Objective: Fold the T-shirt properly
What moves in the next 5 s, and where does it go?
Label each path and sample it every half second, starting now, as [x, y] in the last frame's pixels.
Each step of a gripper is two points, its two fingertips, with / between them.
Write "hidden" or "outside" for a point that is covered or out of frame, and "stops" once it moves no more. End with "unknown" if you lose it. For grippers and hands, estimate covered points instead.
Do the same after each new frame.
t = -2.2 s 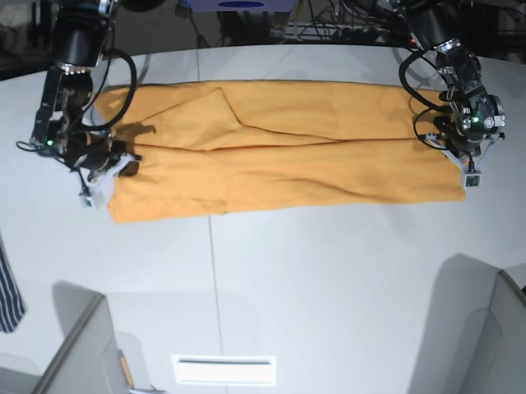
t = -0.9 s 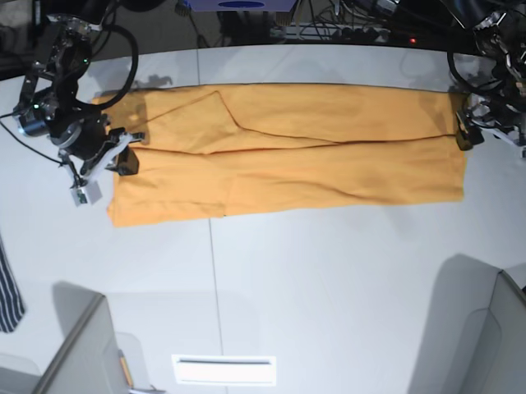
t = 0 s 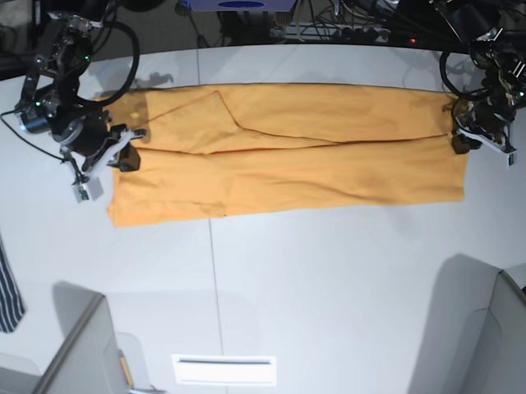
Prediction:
orange T-shirt: [284, 150] [303, 149] [308, 151] [289, 151] [279, 151] [273, 151] stops
robot's left gripper: [461, 145]/[455, 146] [493, 149]/[492, 150] [458, 161]/[455, 160] [395, 164]/[393, 164] [351, 158]/[348, 157] [318, 151]/[315, 150] [311, 159]/[308, 159] [311, 159]/[309, 159] [305, 151]/[303, 150] [306, 151]/[302, 150] [294, 151]/[256, 136]

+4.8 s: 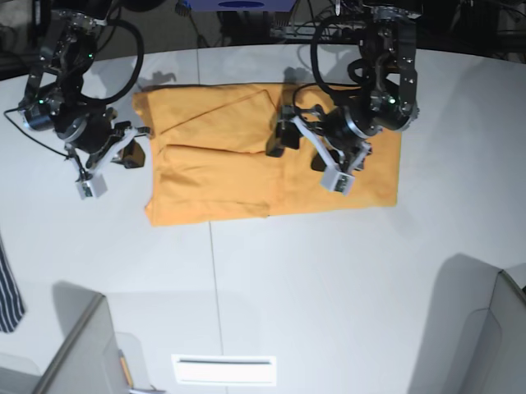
orange T-shirt: [270, 151] [270, 151] [270, 151] [270, 151] [270, 151] [261, 153] [282, 153] [304, 152] [323, 150] [328, 151] [331, 151]
robot's left gripper: [306, 161]/[267, 147] [363, 149]/[363, 149] [476, 120]/[476, 120] [481, 124]/[480, 124] [468, 129]/[467, 130] [449, 129]/[449, 129] [403, 144]/[402, 144] [383, 148]/[383, 148] [383, 142]/[383, 142] [389, 138]/[389, 138] [424, 138]/[424, 138]
robot's right gripper: [140, 169]/[140, 169] [155, 164]/[132, 163] [165, 165]/[142, 162] [182, 163]/[163, 161] [188, 161]/[181, 160] [177, 166]/[176, 166] [212, 184]/[210, 183] [260, 179]/[258, 178] [332, 164]/[331, 163] [335, 175]/[333, 175] [358, 162]/[327, 163]

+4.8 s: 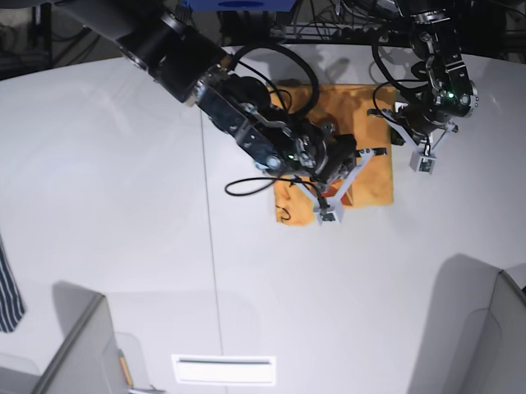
robot's left gripper: [389, 138]/[389, 138] [490, 126]/[490, 126] [502, 117]/[502, 117] [501, 117]/[501, 117] [502, 114]/[502, 114] [502, 114]/[502, 114] [501, 110]/[501, 110] [505, 109]/[505, 109] stops
robot's right gripper: [350, 170]/[348, 171] [377, 163]/[345, 165] [445, 161]/[417, 180] [315, 173]/[315, 173] [379, 87]/[379, 87] [338, 156]/[336, 157] [346, 159]/[311, 168] [342, 155]/[325, 161] [370, 159]/[369, 160] [370, 197]/[369, 198] [394, 194]/[380, 200]

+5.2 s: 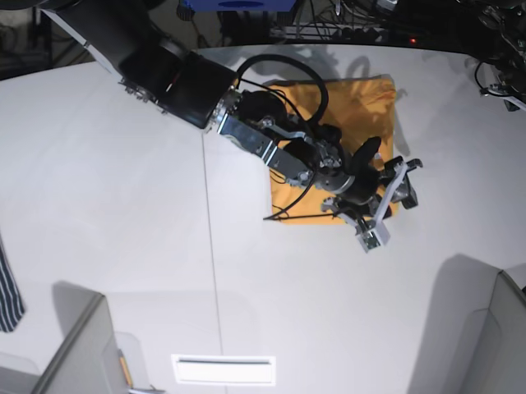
orange T-shirt: [332, 151] [332, 151] [332, 151] [333, 151] [332, 148] [318, 134] [301, 128] [293, 136] [290, 140] stops
robot's left gripper: [507, 107]/[506, 107] [451, 131]/[451, 131] [424, 152]/[396, 151] [388, 146]/[364, 152] [379, 144]/[371, 145] [351, 145]/[347, 143] [329, 160]/[326, 156] [293, 176]/[292, 171] [294, 178]/[293, 172] [301, 226]/[291, 185] [385, 209]/[385, 209]
robot's right gripper: [413, 209]/[390, 217] [325, 221]/[313, 223] [240, 186]/[240, 186] [241, 178]/[240, 178] [230, 167]/[229, 167] [139, 160]/[139, 160] [133, 144]/[132, 144] [137, 142]/[137, 142] [138, 142]/[137, 142] [138, 141]/[138, 141] [120, 122]/[120, 121]

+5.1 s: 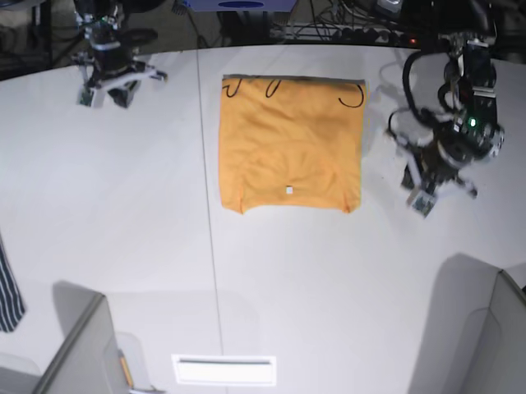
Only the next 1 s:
robot's left gripper: [400, 181]/[400, 181] [372, 40]/[371, 40] outside
robot's right gripper: [122, 110]/[122, 110] [131, 31]/[131, 31] outside

